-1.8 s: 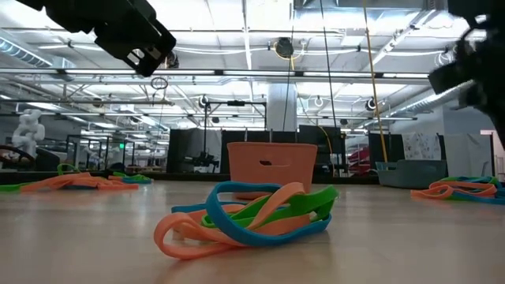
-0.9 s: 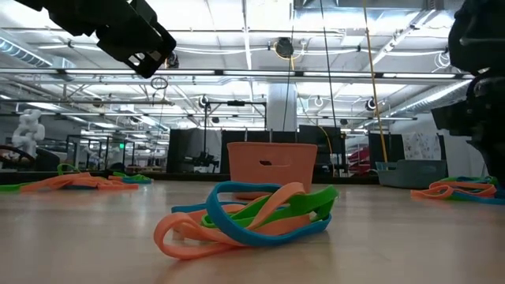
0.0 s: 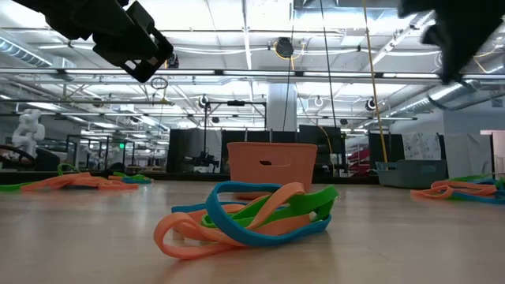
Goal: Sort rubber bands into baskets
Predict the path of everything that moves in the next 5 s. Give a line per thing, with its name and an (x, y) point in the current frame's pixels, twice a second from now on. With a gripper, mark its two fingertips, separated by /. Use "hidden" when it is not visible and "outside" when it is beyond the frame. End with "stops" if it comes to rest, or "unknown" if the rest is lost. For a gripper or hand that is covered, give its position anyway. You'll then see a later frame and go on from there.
blue rubber band: (451, 95) (320, 28) hidden hidden hidden hidden hidden hidden hidden hidden hidden
robot's left gripper: (152, 53)/(128, 31) (151, 74)/(132, 62) (155, 73)/(151, 69) (152, 73)/(147, 67) (152, 74)/(147, 67) (148, 73)/(142, 65) stops
robot's right gripper: (439, 81)/(439, 81) (304, 17)/(304, 17) (267, 103)/(267, 103) (254, 115)/(255, 116) (259, 121)/(262, 125) (251, 74)/(256, 83) outside/(318, 31) outside outside outside outside

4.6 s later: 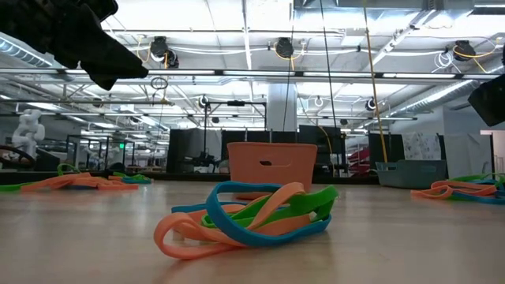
blue rubber band: hidden hidden hidden (403, 94) (332, 107) (273, 118) (264, 126) hidden hidden hidden hidden
robot's left gripper: (147, 72)/(140, 63) (147, 72)/(140, 63) (147, 72)/(140, 63) (147, 70)/(141, 61) (146, 73)/(140, 64) (146, 73)/(140, 64) (146, 73)/(140, 64) (146, 73)/(140, 64) (147, 99)/(145, 94) (135, 150)/(141, 149) (128, 175)/(135, 176)
robot's right gripper: outside outside outside (321, 51)/(321, 51) (269, 78)/(269, 78) (267, 100)/(267, 100) (263, 103)/(264, 104) (261, 104)/(266, 107) (262, 101)/(266, 105) (238, 87)/(243, 94) (238, 134)/(242, 136)

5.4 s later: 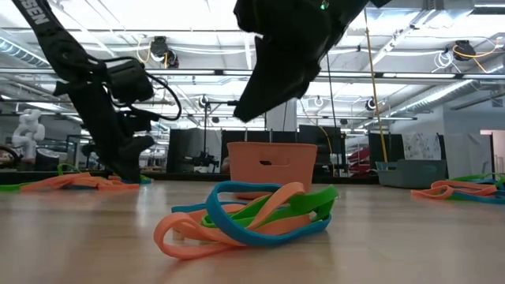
blue rubber band: (137, 181) (147, 169) (158, 153) (169, 113) (181, 77) (189, 69) (192, 65) (220, 77) (254, 121) hidden hidden
robot's left gripper: (131, 183)/(137, 184) (136, 182)/(136, 183) (161, 139)/(161, 139) (176, 99)/(176, 99) (172, 57)/(172, 57) (180, 46)/(180, 46) (181, 42)/(181, 41) (183, 92)/(175, 83) (171, 139)/(168, 132) (170, 139)/(166, 132) (167, 139)/(162, 131)
robot's right gripper: (239, 112)/(243, 116) (240, 81)/(243, 87) (240, 79)/(243, 86) (232, 75)/(237, 80) (203, 35)/(206, 40) (196, 38)/(200, 47) (202, 49)/(204, 53) (224, 65)/(224, 65) (259, 119)/(259, 119) (259, 125)/(262, 126) (246, 61)/(246, 72)

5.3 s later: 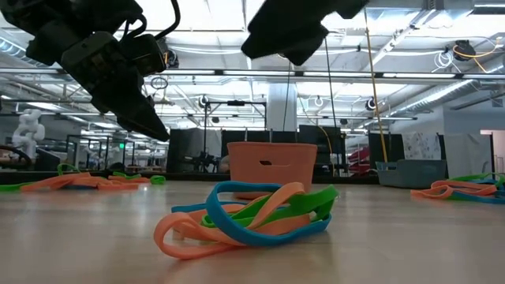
salmon plastic basket: (272, 170) (272, 165) (271, 158) (267, 166) stops
blue rubber band: (227, 210) (227, 209) (227, 208) (213, 197) (208, 139) (251, 134) (260, 151) hidden hidden hidden hidden
robot's right gripper: (256, 41)/(249, 57) (215, 145)/(215, 147) (212, 214)/(213, 209) (205, 200)/(205, 199) (202, 124)/(202, 124) (259, 121)/(259, 121) (271, 145)/(271, 144) (274, 147)/(274, 143) (273, 139)/(273, 136) (295, 100)/(294, 97) (321, 130)/(321, 130)

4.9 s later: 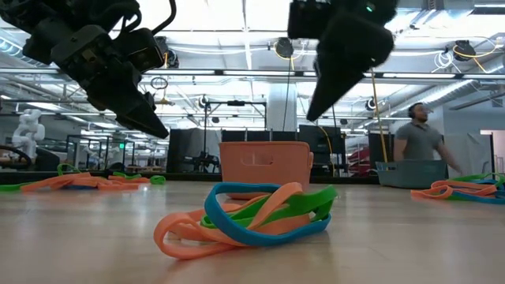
salmon plastic basket: (266, 170) (266, 170) (285, 170) stops
blue rubber band: (481, 197) (481, 197) (481, 197) (481, 197) (481, 197) (481, 197) (481, 197) (480, 192) (454, 155) (353, 78) (301, 108)
orange rubber band: (462, 188) (462, 188) (462, 188) (462, 188) (462, 188) (462, 188) (456, 188) (453, 188) (431, 179) (324, 138) (316, 181)
robot's right gripper: (312, 121)/(312, 121) (325, 158)/(325, 158) (301, 155)/(301, 155) (332, 113)/(332, 113) (474, 160)/(474, 160) (486, 176)/(488, 177) (495, 206)/(498, 205) (500, 208)/(501, 208) (472, 134)/(472, 134) (356, 71)/(356, 71) (308, 103)/(308, 103)

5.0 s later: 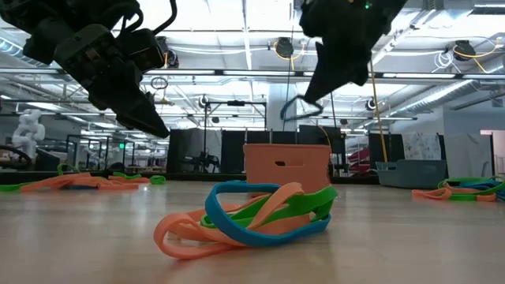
blue rubber band: (301, 108) (285, 114) hidden hidden hidden hidden hidden hidden hidden hidden hidden
orange rubber band: (316, 181) (316, 184) (316, 184) (316, 184) (316, 184) (316, 184) (348, 178) (376, 177) (398, 182) (421, 188) (434, 192)
robot's left gripper: (167, 135)/(161, 127) (167, 135)/(161, 127) (167, 135)/(161, 127) (167, 136)/(160, 128) (167, 135)/(161, 126) (167, 135)/(161, 127) (167, 135)/(161, 127) (167, 135)/(161, 127) (169, 135)/(163, 126) (211, 112)/(215, 109) (239, 158)/(244, 158)
robot's right gripper: (308, 103)/(308, 103) (286, 109)/(286, 109) (275, 141)/(278, 143) (321, 137)/(322, 138) (332, 171)/(331, 169) (324, 179)/(324, 176) (325, 182)/(325, 181) (413, 165)/(413, 165) (445, 167)/(444, 167) (337, 101)/(338, 100) (322, 104)/(323, 102)

